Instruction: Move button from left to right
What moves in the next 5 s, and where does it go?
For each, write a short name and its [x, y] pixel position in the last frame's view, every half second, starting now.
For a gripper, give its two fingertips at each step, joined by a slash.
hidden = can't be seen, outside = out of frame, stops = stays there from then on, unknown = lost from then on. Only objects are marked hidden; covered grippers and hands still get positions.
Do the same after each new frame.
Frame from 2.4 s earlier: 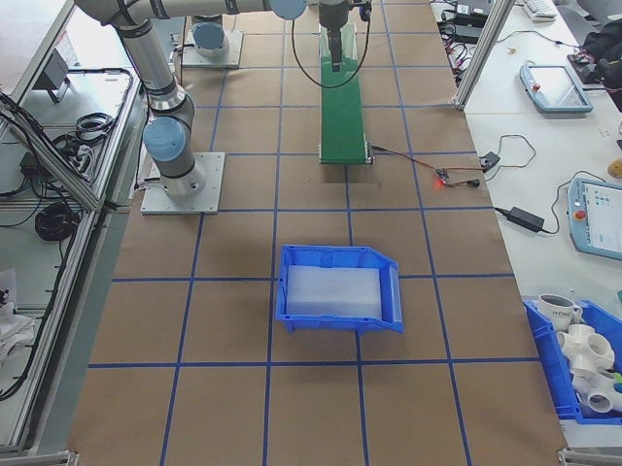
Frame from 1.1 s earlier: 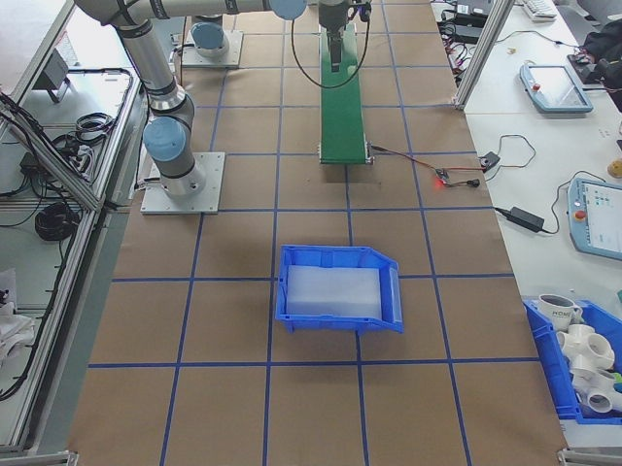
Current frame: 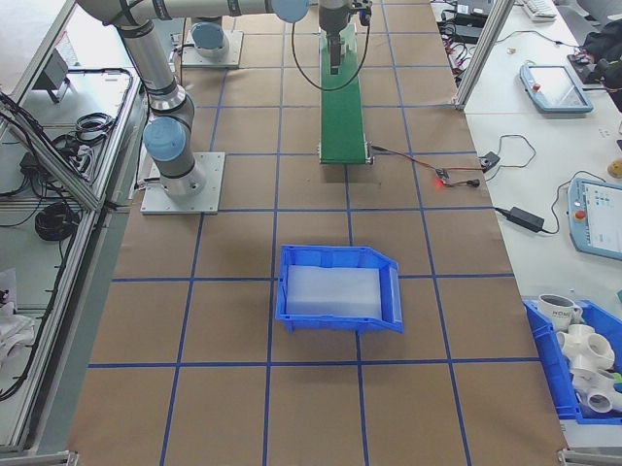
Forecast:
green push button: [342, 46] hidden hidden hidden hidden [344, 114] [344, 119] [345, 128] [346, 136] [346, 164] [344, 201]
robot gripper: [334, 74]/[334, 68] [340, 98]/[340, 91] [345, 114]/[345, 107] [348, 120]/[348, 113] [347, 119]/[347, 112] [345, 118]/[345, 110] [346, 123]/[346, 116] [348, 133]/[348, 125] [351, 142]/[351, 134] [348, 167]/[353, 165] [343, 201]/[352, 202]

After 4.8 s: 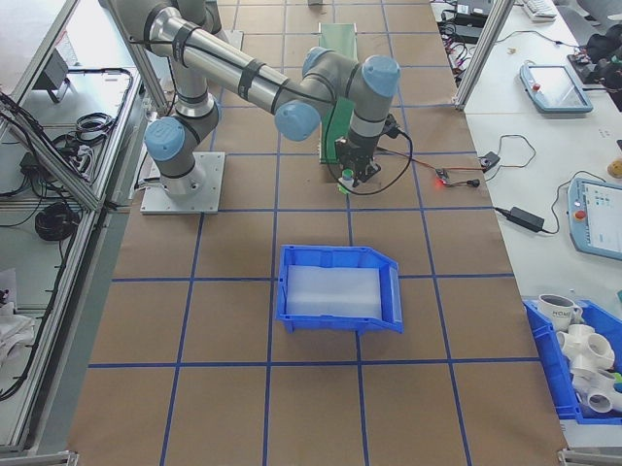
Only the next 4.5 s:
green push button: [346, 180] [341, 224] [336, 269] [336, 290] stops
robot gripper: [346, 181]/[355, 182] [339, 224]/[350, 225] [332, 266]/[344, 268] [329, 286]/[344, 288] [324, 279]/[349, 283] [315, 238]/[350, 250] [315, 172]/[345, 188] [316, 113]/[340, 131] [318, 91]/[331, 98] [321, 70]/[322, 64]

